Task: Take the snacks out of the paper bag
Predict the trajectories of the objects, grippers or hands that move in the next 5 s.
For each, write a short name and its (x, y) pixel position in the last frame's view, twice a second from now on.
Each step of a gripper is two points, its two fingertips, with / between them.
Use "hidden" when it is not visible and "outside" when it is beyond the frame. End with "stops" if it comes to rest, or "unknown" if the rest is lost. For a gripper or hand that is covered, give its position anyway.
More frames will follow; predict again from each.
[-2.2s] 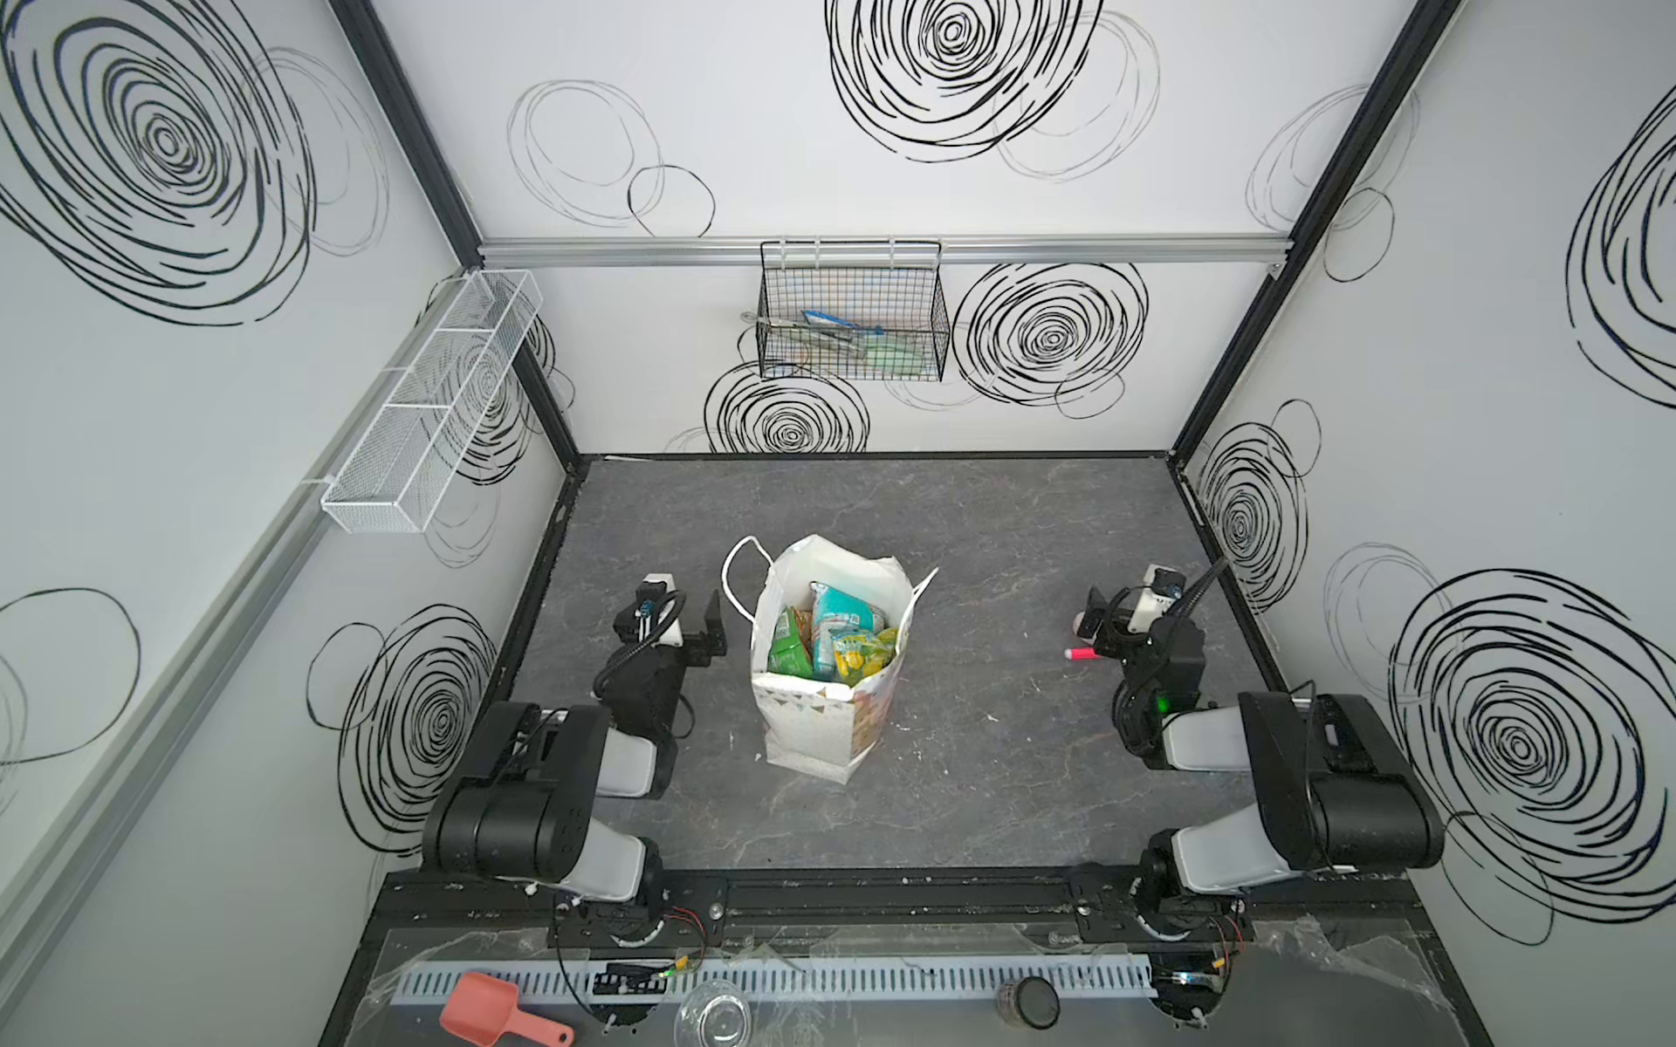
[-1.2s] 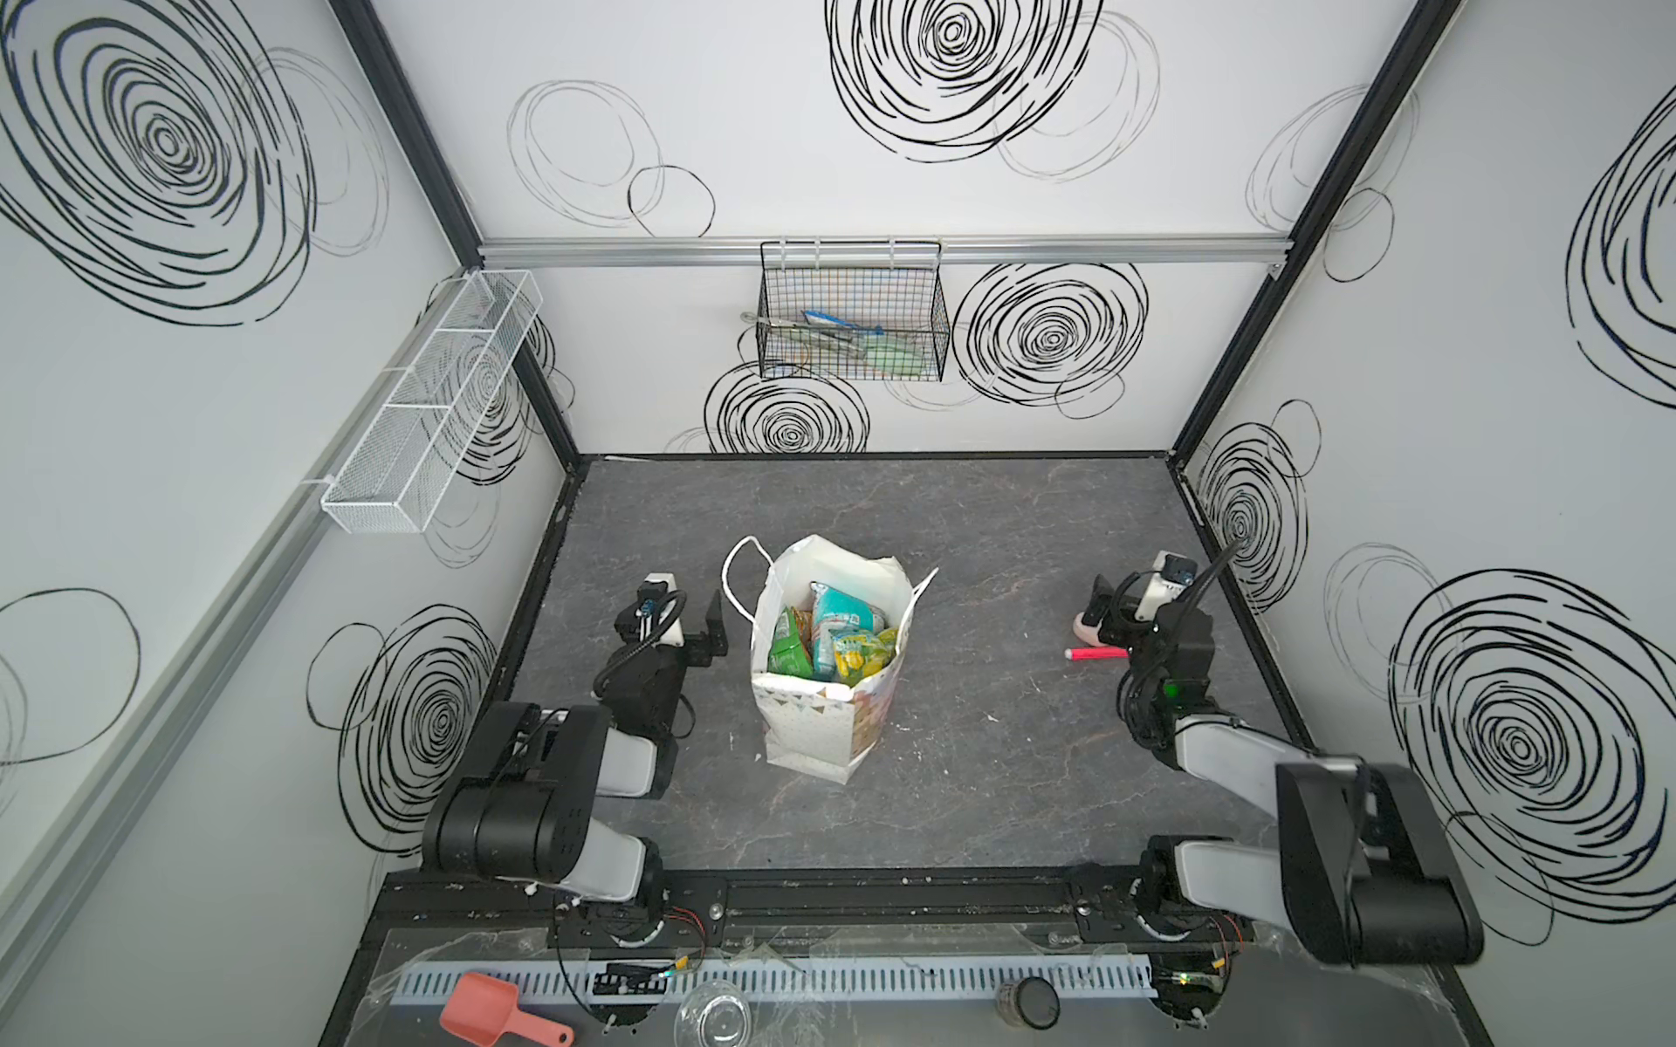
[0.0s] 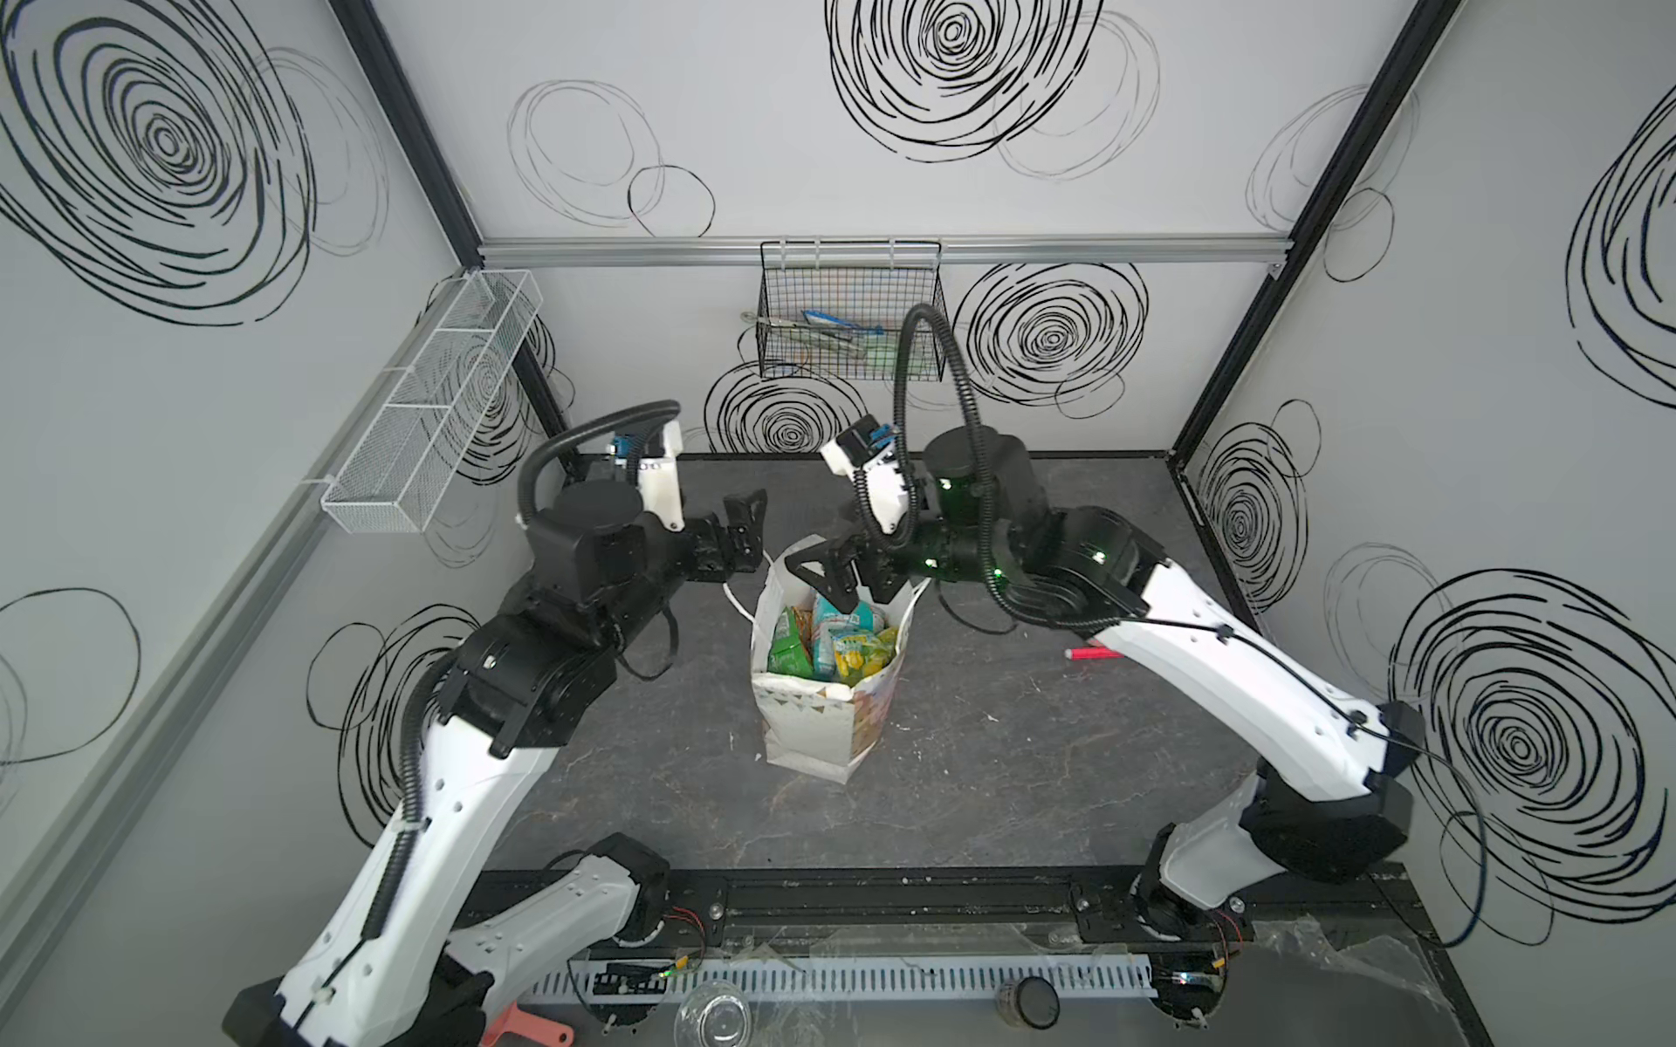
large teal snack packet: (843, 626) hidden hidden hidden hidden (814, 582) (820, 515) (867, 464) (972, 433) (1055, 497) (1014, 608)
yellow-green Fox's candy packet: (859, 654) (859, 654) (855, 657) (849, 661) (851, 659) (849, 634) (853, 583) (891, 532) (988, 497) (1060, 549) (1019, 643)
left gripper: (733, 497)/(762, 492) (737, 541)/(755, 544) (725, 558)/(736, 558) (727, 560)/(738, 560) (731, 560)/(741, 560) (732, 561)/(743, 560) (734, 551)/(752, 547) (739, 518)/(779, 524) (783, 524)/(845, 566) (853, 612)/(906, 678) (844, 681)/(891, 724)
right gripper: (786, 560)/(838, 521) (782, 619)/(828, 594) (793, 658)/(835, 639) (810, 661)/(837, 648) (824, 641)/(836, 633) (822, 581)/(833, 572) (824, 500)/(835, 490) (874, 441)/(883, 430) (988, 405)/(997, 394) (1069, 472)/(1079, 462) (1022, 586)/(1032, 576)

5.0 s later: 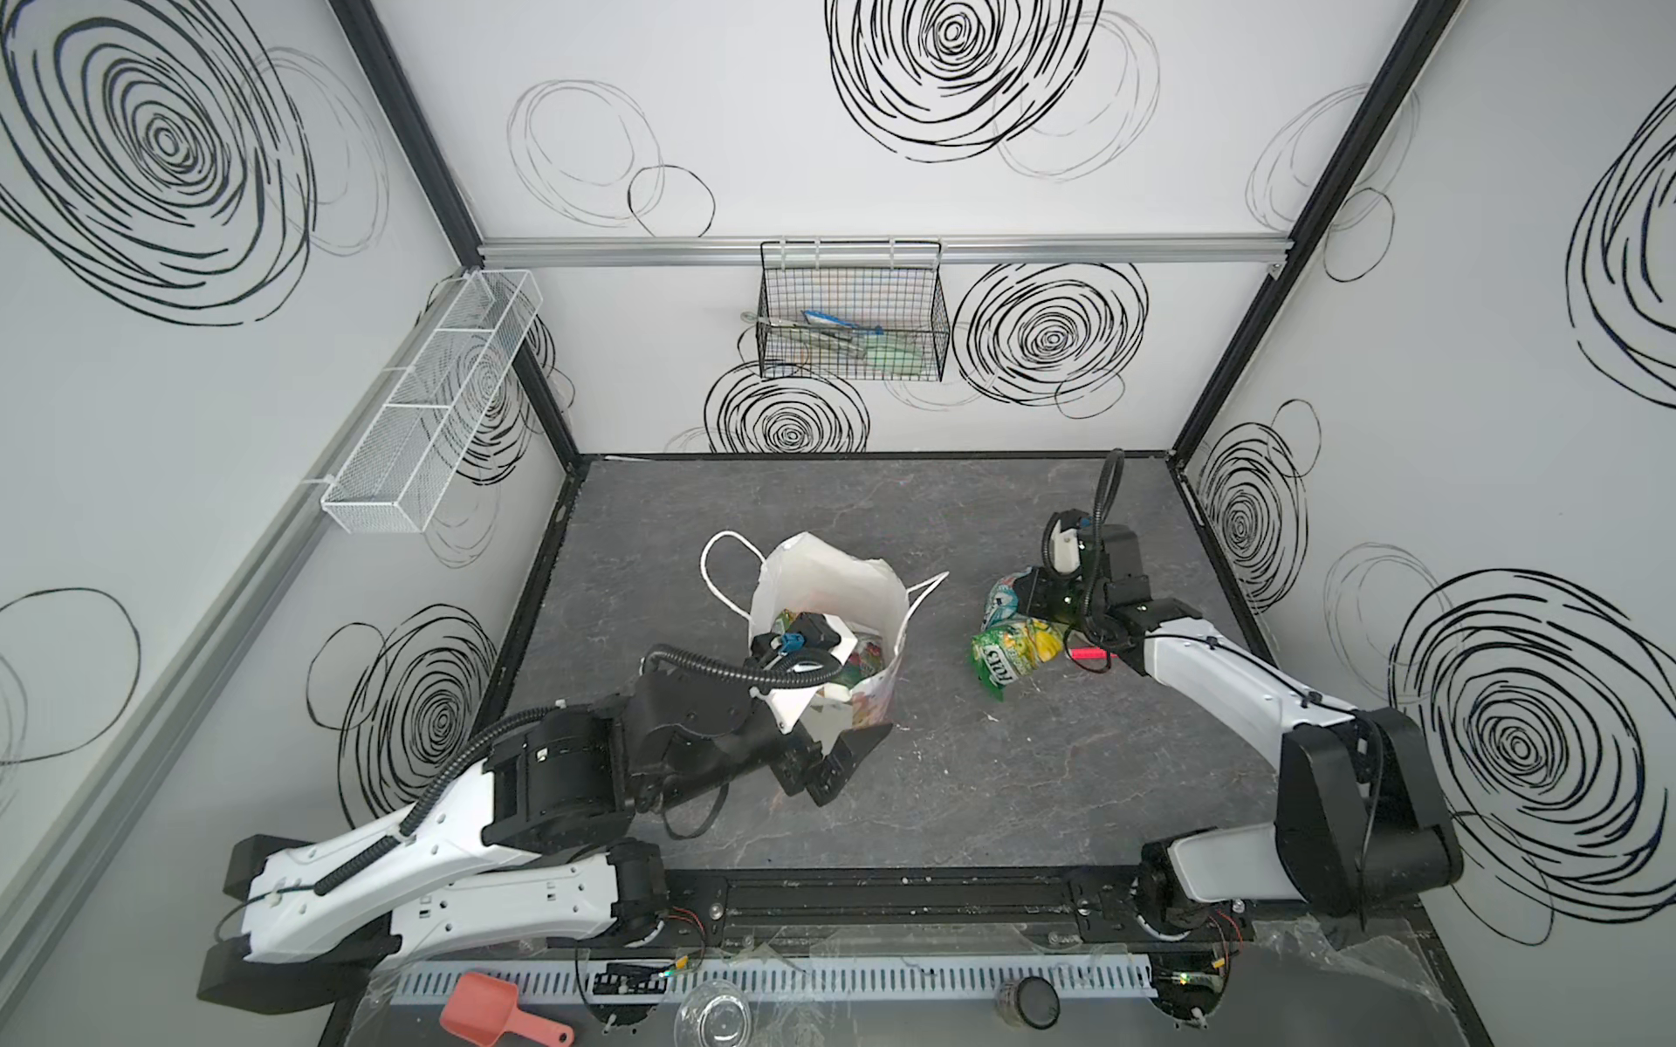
large teal snack packet: (1011, 615) (998, 620) (975, 604) (961, 594) stops
left gripper: (843, 686)/(890, 728) (797, 630)/(835, 655) (771, 610)/(806, 608) (755, 597)/(784, 583) (742, 587)/(759, 577) (734, 581)/(745, 576) (737, 581)/(748, 576) (743, 587)/(763, 577) (747, 592)/(771, 578) stops
right gripper: (1019, 594)/(1029, 584) (995, 591)/(1015, 572) (928, 496)/(975, 472) (831, 496)/(887, 470) (773, 588)/(821, 564) (785, 635)/(831, 617) (793, 665)/(838, 652) (799, 670)/(833, 658) (809, 670)/(828, 660) (815, 655)/(828, 647) (807, 627)/(821, 619)

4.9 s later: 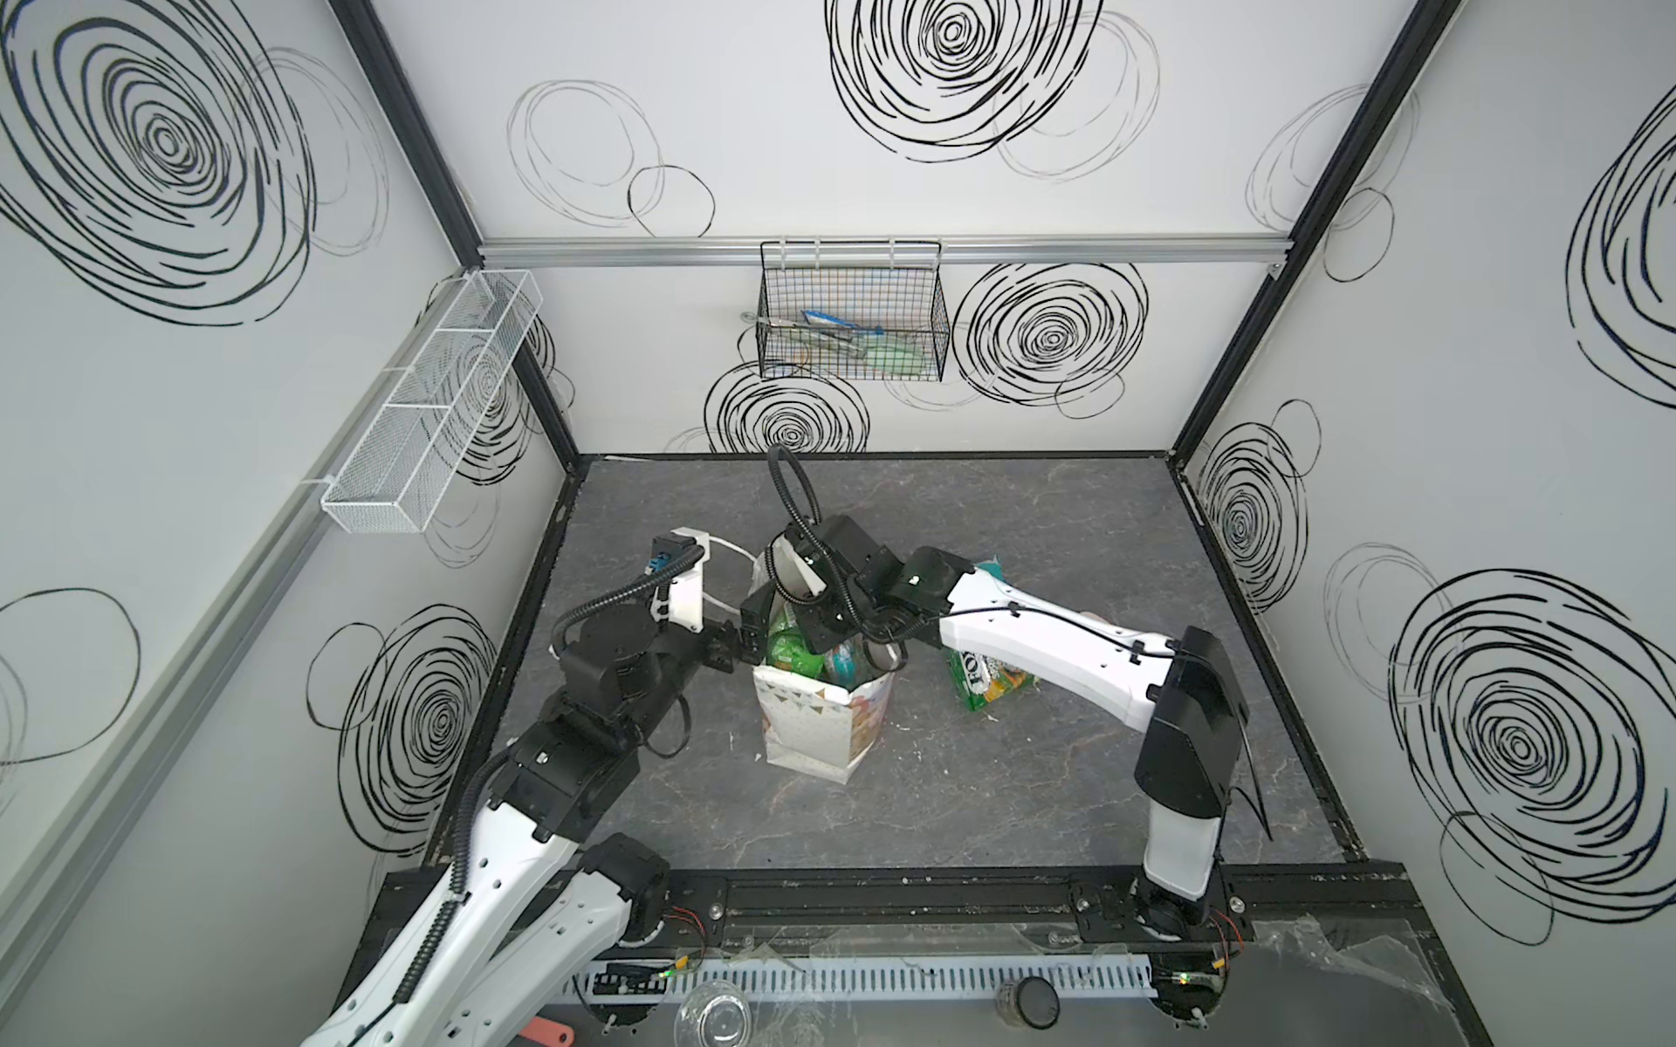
green chip bag: (799, 644) (791, 616) (784, 580) (781, 537) (812, 488) (933, 441) (1035, 477) (1051, 544) (1021, 578) stops
small teal snack packet: (841, 667) (833, 651) (826, 626) (822, 586) (844, 545) (955, 504) (1056, 534) (1082, 595) (1060, 626) stops
left gripper: (749, 597)/(775, 581) (746, 601)/(778, 584) (735, 597)/(778, 591) (709, 572)/(778, 604) (736, 578)/(800, 634) (764, 591)/(818, 662) (786, 600)/(835, 675) (799, 605)/(846, 678) (797, 604)/(845, 677) (784, 599)/(836, 672) (772, 594)/(825, 667)
right gripper: (809, 636)/(822, 628) (807, 597)/(818, 588) (807, 552)/(817, 542) (807, 506)/(817, 495) (841, 449)/(851, 438) (969, 410)/(979, 400) (1070, 465)/(1080, 454) (1080, 544)/(1091, 531) (1053, 571)/(1064, 556) (1030, 535)/(1059, 525) (1006, 476)/(1055, 479)

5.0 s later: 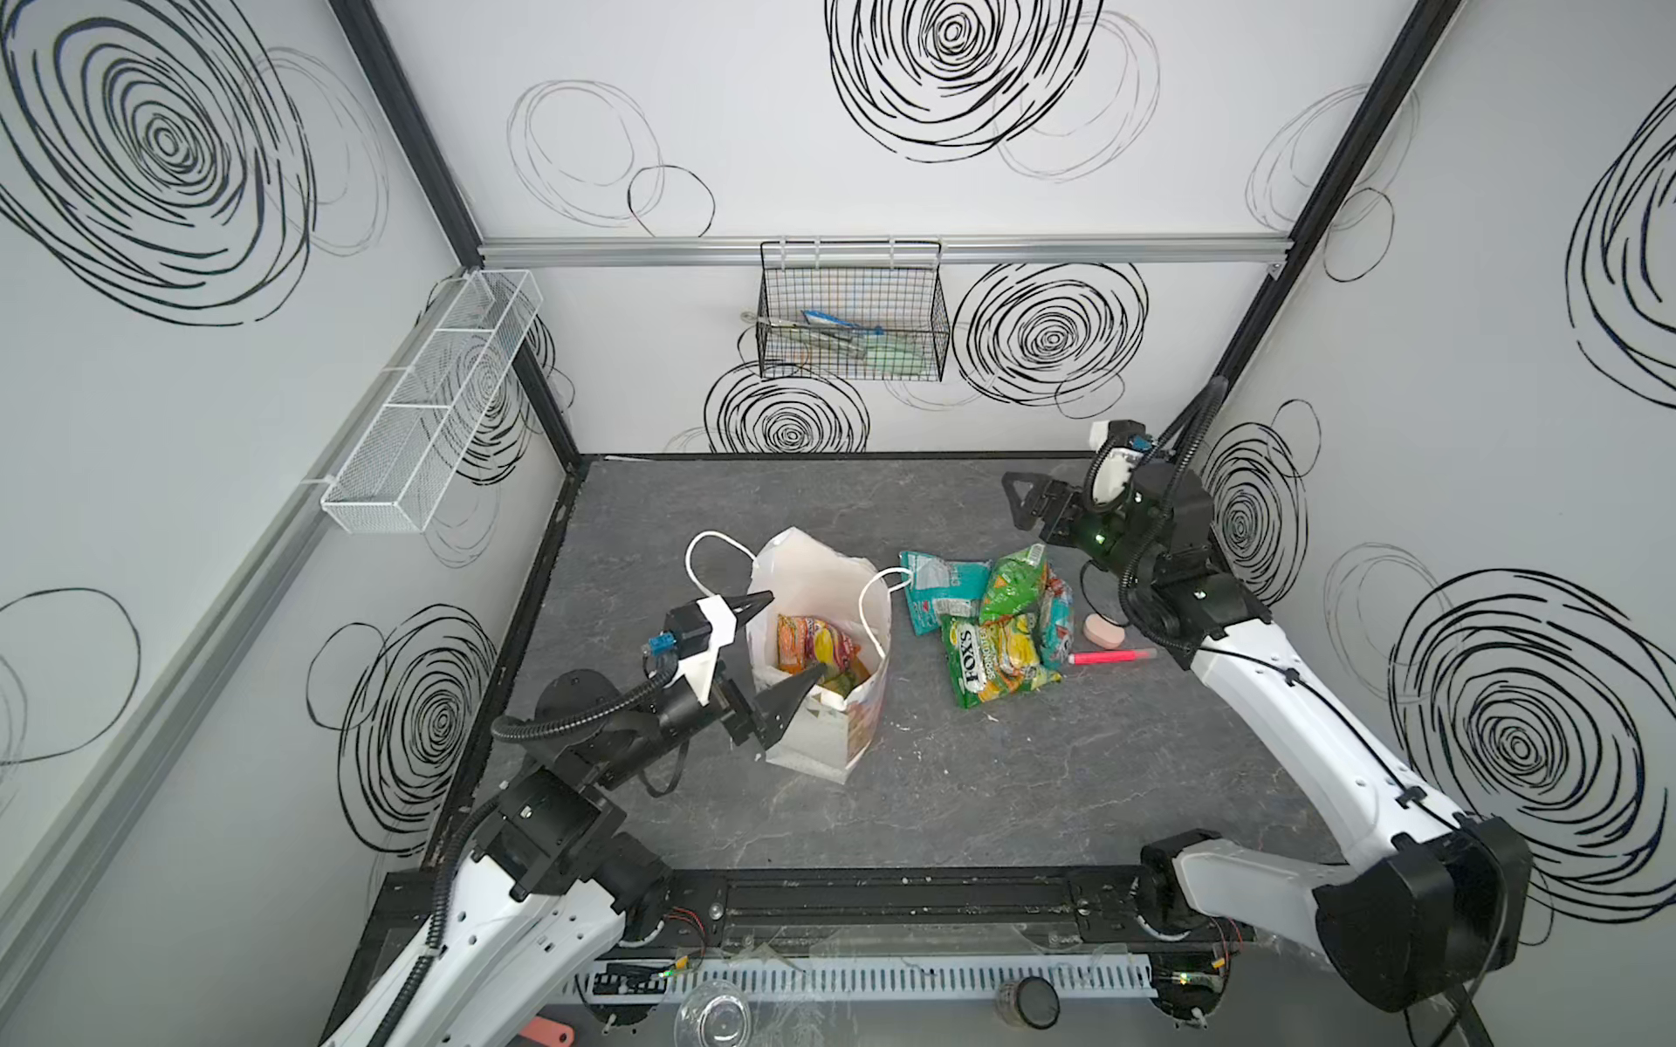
left gripper: (772, 594)/(825, 667) (726, 579)/(790, 611) (725, 584)/(765, 585) (731, 586)/(748, 578) (732, 581)/(745, 574) (731, 581)/(742, 576) (736, 583)/(748, 577) (742, 589)/(761, 580) (746, 597)/(775, 584) (728, 583)/(783, 590) (721, 579)/(775, 586)
right gripper: (1006, 476)/(1055, 479) (863, 476)/(916, 457) (763, 550)/(811, 524) (778, 587)/(822, 563) (788, 617)/(833, 597) (803, 661)/(846, 642) (814, 683)/(853, 662) (822, 688)/(854, 669) (828, 688)/(846, 675) (826, 658)/(840, 647) (825, 649)/(838, 638)

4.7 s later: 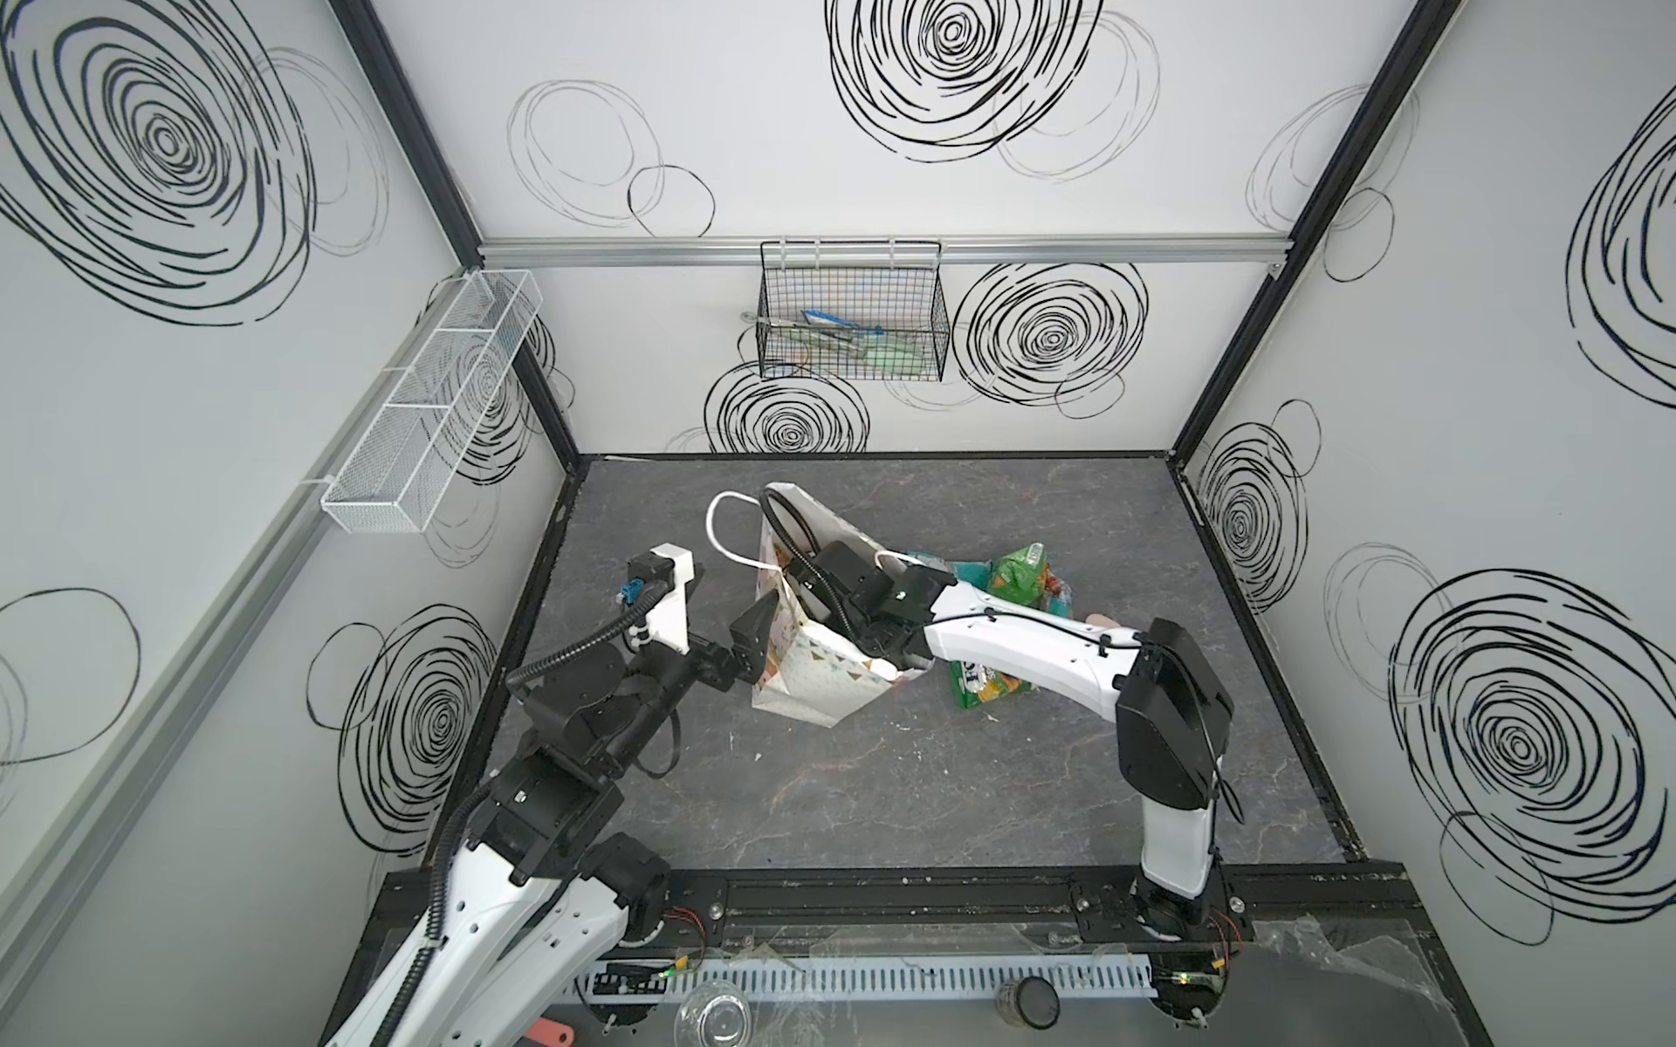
white paper bag: (830, 610) (833, 641) (835, 655) (838, 650) (830, 625) (824, 605) (807, 619) (806, 636) (818, 648) (809, 651) (800, 650)
yellow chip bag: hidden hidden hidden (817, 641) (810, 628) (805, 612) (806, 607) (816, 596) (820, 566) (811, 538) (807, 491)
left gripper: (707, 568)/(778, 592) (733, 589)/(772, 581) (749, 584)/(766, 579) (749, 591)/(762, 590) (753, 586)/(766, 586) (754, 584)/(767, 584) (758, 582)/(771, 582) (758, 581)/(771, 581) (759, 585)/(774, 581) (746, 562)/(765, 556) (711, 533)/(757, 533)
right gripper: (825, 633)/(838, 623) (825, 662)/(838, 652) (823, 667)/(840, 654) (820, 654)/(838, 638) (814, 640)/(829, 628) (807, 629)/(820, 619) (807, 615)/(821, 603) (822, 590)/(833, 577) (832, 557)/(843, 544) (828, 534)/(838, 520) (828, 494)/(835, 480)

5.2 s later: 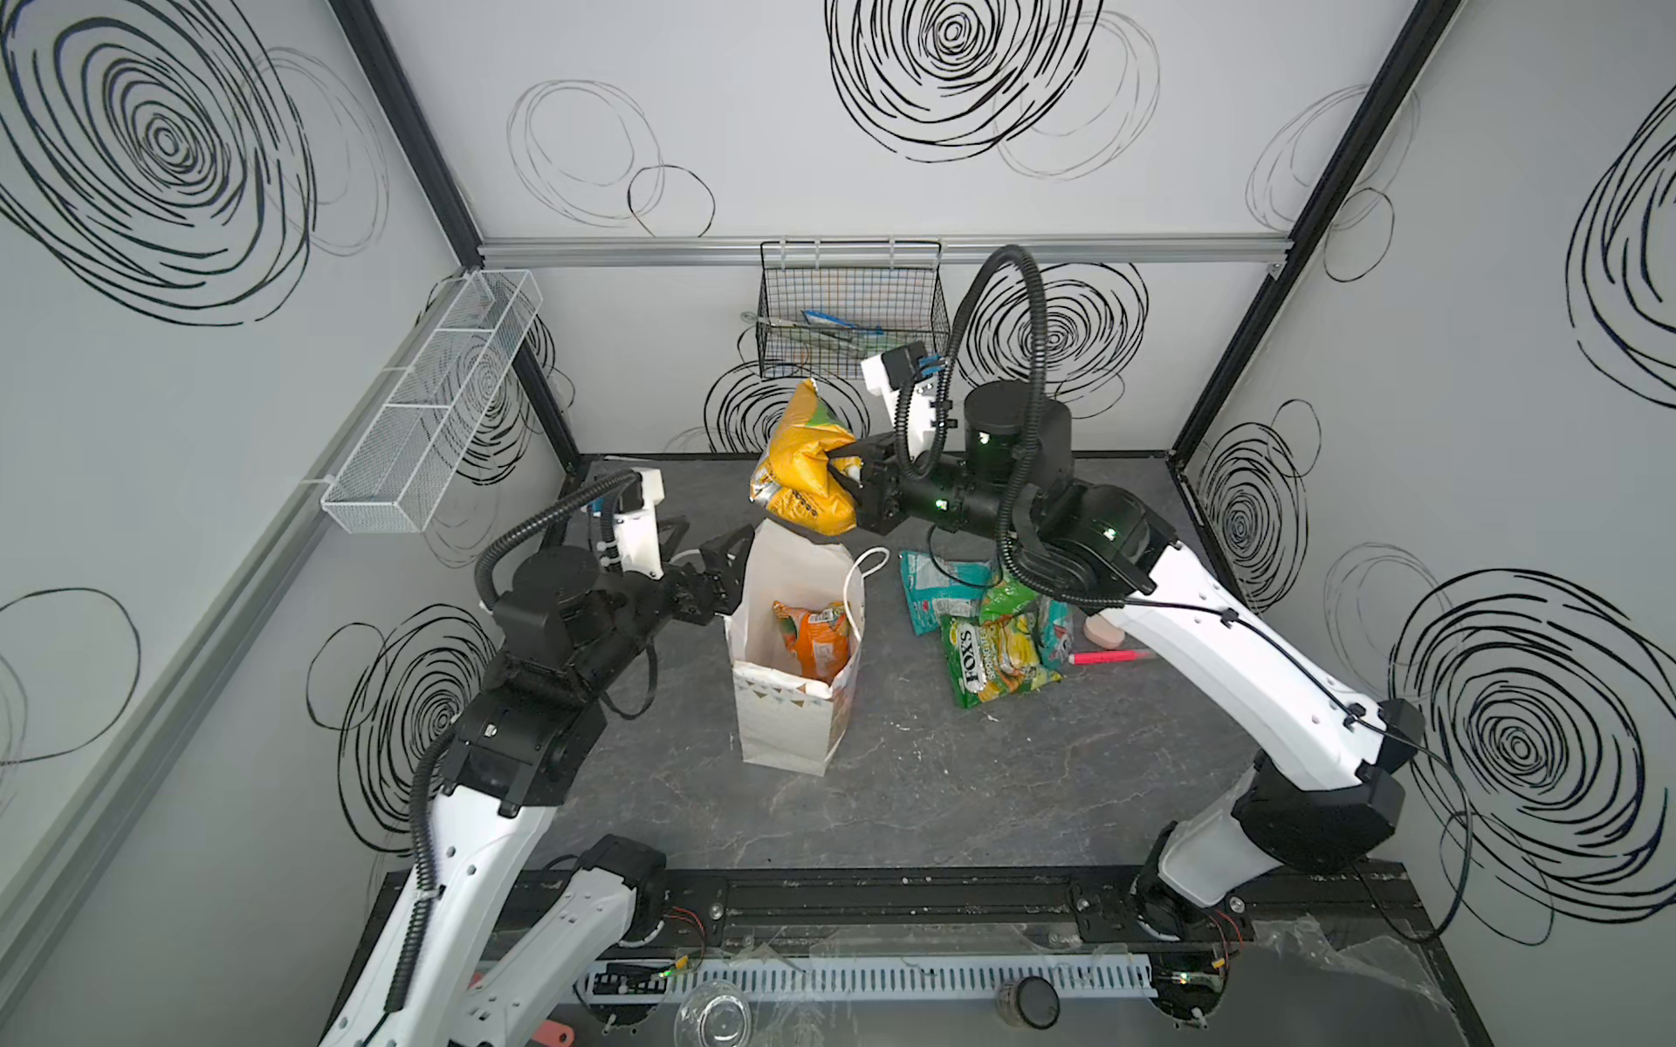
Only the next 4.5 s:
yellow chip bag: (807, 461) (995, 437) (951, 581) (916, 638) (906, 625) (909, 651) (909, 686) (922, 681) stops
left gripper: (686, 518)/(754, 526) (733, 560)/(793, 589) (766, 589)/(833, 615) (780, 591)/(831, 591) (783, 582)/(828, 577) (781, 586)/(824, 579) (778, 592)/(820, 584) (767, 583)/(800, 576) (729, 566)/(751, 560) (720, 584)/(733, 578)
right gripper: (830, 469)/(835, 453) (1021, 455)/(1027, 437) (973, 584)/(981, 569) (921, 630)/(932, 614) (914, 617)/(924, 604) (910, 631)/(933, 614) (901, 652)/(940, 628) (908, 601)/(955, 583) (849, 520)/(901, 487) (731, 597)/(781, 571)

